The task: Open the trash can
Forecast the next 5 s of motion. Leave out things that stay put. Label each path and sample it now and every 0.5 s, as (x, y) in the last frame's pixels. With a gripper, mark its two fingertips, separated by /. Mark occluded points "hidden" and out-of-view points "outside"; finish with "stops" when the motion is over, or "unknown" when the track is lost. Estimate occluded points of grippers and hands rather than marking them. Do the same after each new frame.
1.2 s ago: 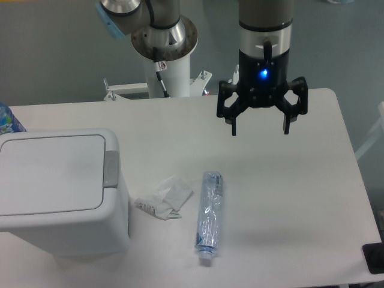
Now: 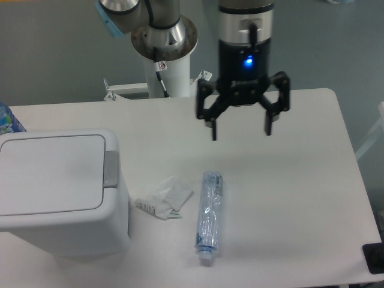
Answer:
white trash can lid: (50, 175) (50, 175) (50, 175) (50, 175) (50, 175) (50, 175) (50, 175) (50, 175) (50, 175) (44, 174) (23, 171)
gripper: (267, 133)/(218, 138) (217, 155)/(169, 157) (210, 158)/(162, 159) (198, 168)/(152, 168) (179, 172)/(134, 173) (168, 172)/(124, 172) (162, 172)/(117, 172) (160, 173)/(115, 173) (161, 175)/(116, 175) stops

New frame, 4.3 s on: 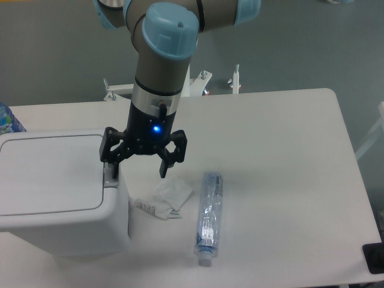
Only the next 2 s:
white trash can lid: (50, 175) (30, 172) (9, 169) (5, 168) (5, 168)
gripper: (161, 175)/(116, 175) (161, 176)/(117, 176) (166, 178)/(117, 177) (237, 162)/(186, 166) (303, 142)/(252, 149)

